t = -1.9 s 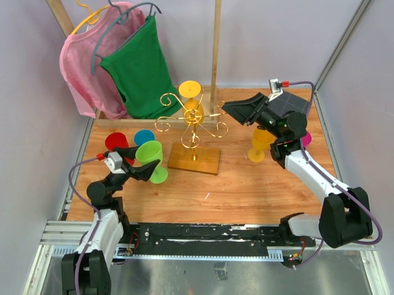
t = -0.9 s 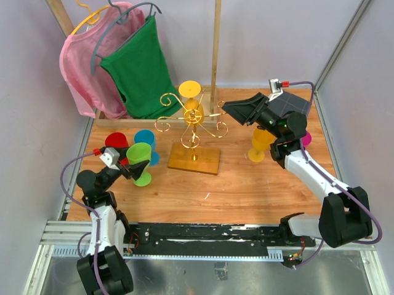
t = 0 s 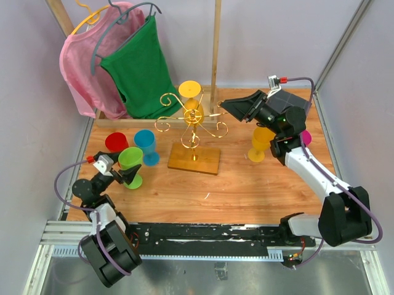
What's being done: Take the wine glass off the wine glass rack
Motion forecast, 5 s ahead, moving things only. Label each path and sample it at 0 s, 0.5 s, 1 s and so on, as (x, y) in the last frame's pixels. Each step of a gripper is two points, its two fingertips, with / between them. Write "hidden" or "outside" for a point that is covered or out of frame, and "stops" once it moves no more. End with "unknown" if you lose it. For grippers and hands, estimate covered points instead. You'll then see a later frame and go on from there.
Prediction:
green plastic wine glass: (131, 165) (131, 164) (131, 164) (131, 164) (131, 164) (133, 167) (135, 171) (134, 173) stops
robot's left gripper: (127, 152)/(140, 163) (127, 150)/(140, 161) (127, 151)/(140, 162) (127, 151)/(140, 163) (127, 151)/(140, 162) (128, 153)/(141, 164) (130, 157)/(144, 168) (131, 161)/(145, 172) stops
robot's right gripper: (221, 103)/(224, 101) (214, 104)/(218, 101) (213, 106)/(217, 102) (212, 112)/(216, 108) (212, 114)/(216, 110) (212, 116)/(216, 112) (210, 115)/(214, 111) (207, 108)/(210, 106) stops

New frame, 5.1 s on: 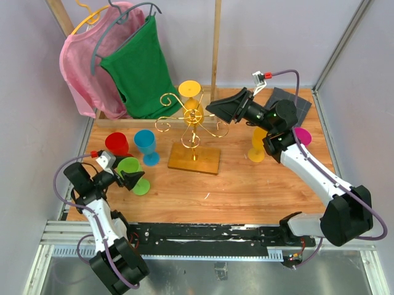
robot's left gripper: (131, 158)/(144, 171) (128, 155)/(141, 168) (128, 154)/(141, 169) (124, 150)/(138, 163) (121, 143)/(135, 158) (108, 125)/(124, 136) (101, 75)/(113, 80) (138, 53)/(142, 52) (155, 57)/(162, 53) (166, 70)/(174, 63) (173, 78)/(180, 69)
robot's right gripper: (207, 106)/(210, 103) (207, 102)/(211, 98) (208, 101)/(211, 98) (210, 96)/(213, 91) (210, 92)/(213, 87) (220, 80)/(222, 77) (231, 67)/(230, 66) (232, 74)/(236, 74) (242, 80)/(250, 82) (244, 81)/(254, 83) (246, 82)/(255, 84)

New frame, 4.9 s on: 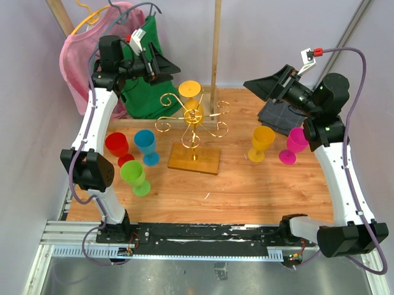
yellow plastic wine glass: (192, 104) (192, 104) (192, 104) (192, 104) (191, 102) (191, 100) (192, 99) (194, 98) (197, 97) (200, 102) (199, 102)
robot's left gripper: (173, 78)/(180, 69) (177, 86)/(183, 78) (180, 87)/(184, 81) (181, 88)/(183, 85) (183, 88)/(183, 88) (183, 86)/(183, 86) (184, 84)/(184, 84) (185, 84)/(185, 84) (189, 82)/(189, 82) (192, 87)/(192, 87) (189, 87)/(189, 87)
robot's right gripper: (246, 82)/(255, 84) (249, 83)/(259, 85) (250, 84)/(259, 86) (250, 85)/(259, 87) (250, 86)/(259, 88) (250, 87)/(259, 89) stops

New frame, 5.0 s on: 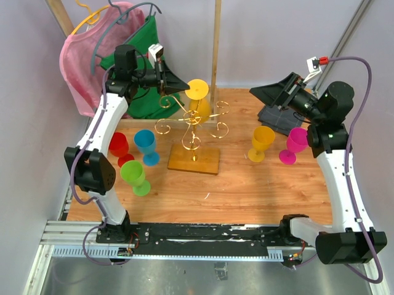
yellow plastic wine glass: (199, 102) (189, 100) (183, 90) (188, 74) (201, 68) (219, 63) (235, 66) (240, 71) (243, 77) stops
robot's left gripper: (189, 87)/(189, 87) (180, 87)/(180, 87) (172, 75)/(172, 75) (175, 66)/(175, 66) (192, 59)/(192, 59) (202, 54)/(202, 54) (217, 65)/(217, 65) (222, 74)/(222, 74) (224, 86)/(224, 86) (225, 89)/(225, 89) (231, 80)/(218, 98)
robot's right gripper: (252, 89)/(261, 90) (252, 89)/(261, 91) (252, 89)/(261, 90) (252, 87)/(261, 89) (252, 86)/(261, 88) (251, 85)/(257, 93) (249, 69)/(247, 83) (249, 61)/(243, 78) (249, 59)/(239, 76) (250, 58)/(241, 71) (250, 58)/(242, 69)

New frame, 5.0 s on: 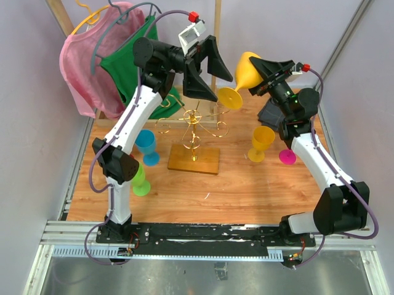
yellow plastic wine glass: (243, 79) (255, 77) (301, 88) (295, 113) (295, 130) (294, 143) (280, 148) (270, 153) (266, 161) (269, 167) (269, 170)
robot's left gripper: (232, 80)/(218, 98) (207, 56)/(199, 72) (186, 43)/(182, 58) (160, 22)/(165, 40) (153, 19)/(172, 32) (153, 22)/(174, 34) (155, 25)/(175, 37) (155, 27)/(175, 40) (156, 34)/(176, 46) (161, 38)/(180, 50) (164, 42)/(183, 54)
robot's right gripper: (250, 58)/(242, 69) (263, 56)/(255, 67) (307, 69)/(307, 80) (296, 93)/(303, 103) (295, 110)/(308, 117) (291, 124)/(309, 128) (271, 130)/(291, 130) (264, 137)/(284, 138) (266, 148)/(285, 154) (267, 152)/(284, 158) (265, 156)/(281, 160)

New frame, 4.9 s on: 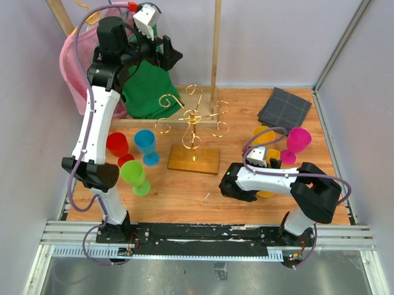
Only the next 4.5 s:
yellow plastic wine glass: (268, 170) (271, 170) (271, 170) (273, 163) (279, 158) (282, 155) hidden hidden hidden (319, 113)
robot's left gripper: (163, 42)/(182, 54) (169, 42)/(188, 56) (170, 46)/(189, 60) (173, 46)/(191, 61) (176, 46)/(194, 61) (176, 47)/(194, 62) (178, 50)/(196, 64) (178, 53)/(196, 67) (177, 51)/(195, 66) (171, 48)/(191, 64)
robot's right gripper: (264, 155)/(280, 159) (267, 154)/(284, 159) (266, 155)/(282, 159) (270, 144)/(287, 151) (273, 142)/(291, 150) (284, 137)/(300, 148) (290, 139)/(306, 150) (301, 134)/(317, 148) (345, 127)/(353, 146) (336, 94)/(341, 112)

